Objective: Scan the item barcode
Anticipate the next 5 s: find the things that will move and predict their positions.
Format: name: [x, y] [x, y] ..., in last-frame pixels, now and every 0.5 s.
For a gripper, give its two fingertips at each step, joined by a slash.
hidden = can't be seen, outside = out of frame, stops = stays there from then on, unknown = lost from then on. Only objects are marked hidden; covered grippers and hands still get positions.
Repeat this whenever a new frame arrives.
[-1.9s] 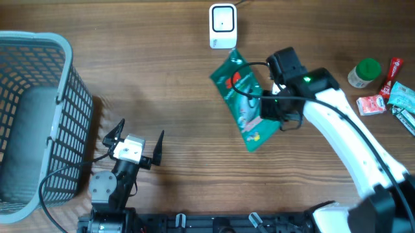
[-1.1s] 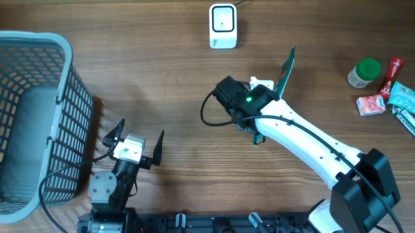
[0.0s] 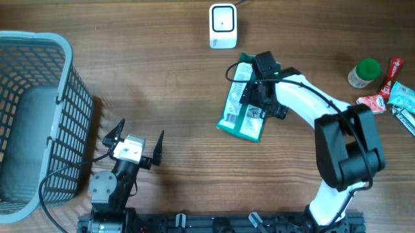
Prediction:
green plastic pouch: [249, 98] [292, 92] [322, 128] [302, 49] [290, 1] hidden [211, 4] [239, 1] [246, 1] hidden hidden
robot's right gripper: [248, 102]/[274, 112] [292, 97]/[293, 98] [318, 139]/[319, 140] [308, 21]/[309, 21] outside outside outside outside outside outside outside

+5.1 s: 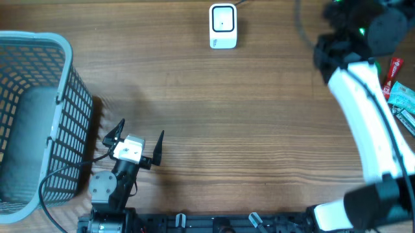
robot's right gripper: outside [340, 53]/[395, 17] [311, 78]/[362, 73] [310, 80]/[349, 82] [344, 109]/[364, 123] [315, 115]/[349, 122] stops

